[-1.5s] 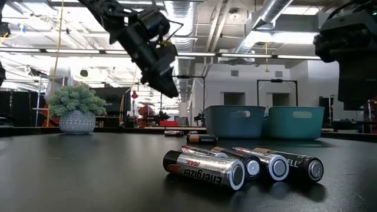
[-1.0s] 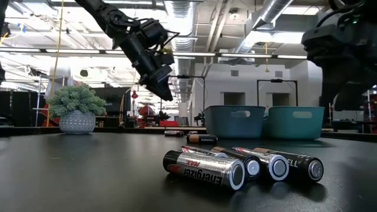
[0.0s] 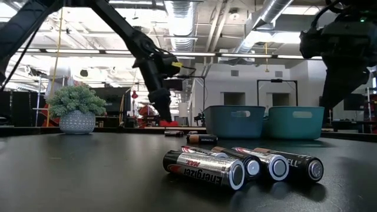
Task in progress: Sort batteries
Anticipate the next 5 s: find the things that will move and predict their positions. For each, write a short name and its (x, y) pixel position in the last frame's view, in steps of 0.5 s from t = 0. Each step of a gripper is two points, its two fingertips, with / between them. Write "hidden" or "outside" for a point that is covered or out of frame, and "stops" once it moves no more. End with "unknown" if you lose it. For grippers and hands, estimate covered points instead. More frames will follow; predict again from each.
silver Energizer battery: (174, 134) (175, 134) (176, 134) (175, 134) (163, 136) (141, 139) (110, 144) (70, 149) (41, 153) hidden hidden
black and silver battery: (173, 133) (174, 133) (175, 133) (178, 134) (162, 135) (133, 138) (91, 141) (37, 144) (0, 146) hidden hidden
robot's left gripper: (171, 122)/(169, 122) (174, 130)/(172, 131) (177, 132)/(175, 133) (174, 133)/(174, 133) (174, 131)/(174, 131) (178, 124)/(179, 125) (164, 95)/(166, 94) (128, 44)/(129, 37) (89, 80)/(84, 76) outside outside
robot's right gripper: (325, 103)/(328, 108) (325, 103)/(328, 108) (325, 103)/(328, 108) (325, 103)/(328, 108) (325, 103)/(328, 108) (325, 104)/(328, 109) (329, 106)/(332, 110) (340, 109)/(339, 112) (339, 109)/(339, 112) stops

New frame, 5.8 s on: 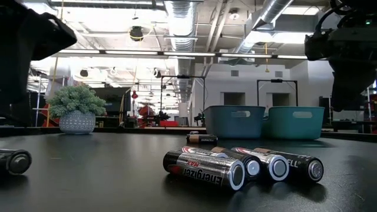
silver Energizer battery: (1, 161) (12, 158) (22, 156) (33, 155) (67, 144) (138, 120) (190, 74) (222, 81) hidden hidden hidden
robot's left gripper: (16, 98)/outside (40, 115)/outside (58, 148)/(24, 158) (43, 168)/(26, 175) (62, 161)/(54, 165) (141, 124)/(139, 126) (194, 66)/(195, 67) (227, 77)/(227, 77) (231, 114)/(231, 115) (232, 112)/(234, 114) (227, 85)/(230, 88)
robot's right gripper: (335, 107)/(337, 111) (345, 106)/(346, 111) (347, 107)/(348, 111) (347, 107)/(348, 111) (346, 106)/(348, 111) (346, 106)/(348, 111) (334, 101)/(337, 107) (332, 101)/(337, 108) (326, 102)/(333, 109) stops

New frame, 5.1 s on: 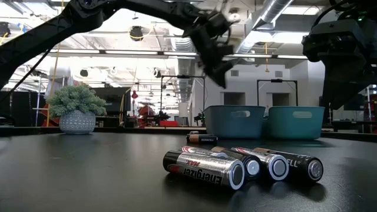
robot's left gripper: (220, 84)/(224, 87) (184, 87)/(190, 88) (179, 102)/(185, 103) (191, 115)/(197, 116) (188, 123)/(194, 125) (189, 125)/(195, 126) (190, 126)/(196, 127) (192, 128)/(197, 130) (191, 130)/(197, 131) (189, 132)/(192, 132) (187, 135)/(189, 135)

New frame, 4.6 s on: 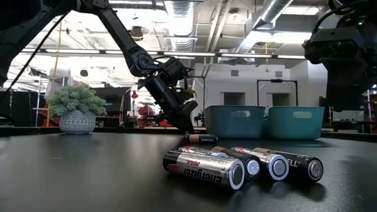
silver Energizer battery: (191, 134) (191, 134) (190, 134) (190, 134) (188, 133) (184, 129) (186, 118) (209, 100) (223, 88) hidden hidden
robot's left gripper: (189, 132)/(192, 132) (187, 135)/(189, 135) (185, 136)/(187, 136) (186, 135)/(187, 135) (182, 131)/(183, 131) (173, 131)/(174, 131) (176, 115)/(176, 114) (197, 88)/(198, 87) (223, 102)/(224, 102) (225, 124)/(226, 124) (227, 122)/(229, 122)

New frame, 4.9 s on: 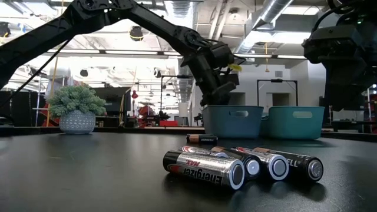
blue plastic bin: (233, 122) (233, 122) (233, 122) (233, 122) (233, 122) (233, 122) (233, 122) (233, 122) (233, 122) (231, 122) (212, 122)
teal plastic bin: (293, 122) (293, 122) (293, 122) (293, 122) (293, 122) (293, 122) (293, 122) (293, 122) (293, 122) (287, 122) (266, 122)
robot's left gripper: (228, 122)/(229, 122) (226, 120)/(229, 121) (229, 85)/(232, 84) (216, 73)/(219, 71) (183, 62)/(186, 59) (132, 49)/(134, 46) (122, 56)/(124, 54) stops
robot's right gripper: (327, 105)/(336, 111) (327, 105)/(336, 111) (327, 104)/(335, 110) (326, 104)/(334, 110) (321, 100)/(328, 106) (260, 45)/(267, 52) (276, 65)/(285, 69) (294, 99)/(304, 99) (297, 116)/(306, 116) (299, 126)/(300, 126) (278, 125)/(278, 125)

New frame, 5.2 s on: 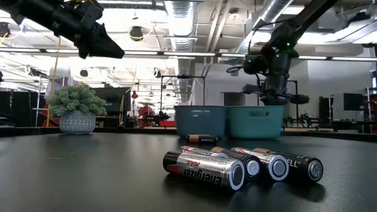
blue plastic bin: (201, 121) (178, 121) stops
teal plastic bin: (254, 122) (232, 121) stops
robot's left gripper: (123, 54)/(125, 52) (122, 52)/(124, 50) (121, 54)/(123, 52) (121, 55)/(123, 54) (121, 56)/(122, 55) (121, 56)/(122, 55) (121, 55)/(123, 54) (126, 41)/(127, 39) (125, 40)/(125, 39) (137, 65)/(138, 65) (143, 87)/(151, 82)
robot's right gripper: (267, 123)/(267, 123) (244, 125)/(244, 125) (250, 124)/(250, 124) (248, 124)/(250, 124) (247, 124)/(250, 124) (244, 115)/(251, 116) (264, 75)/(270, 77) (304, 61)/(310, 65) (309, 69)/(314, 75) (306, 78)/(310, 84) (302, 78)/(307, 84)

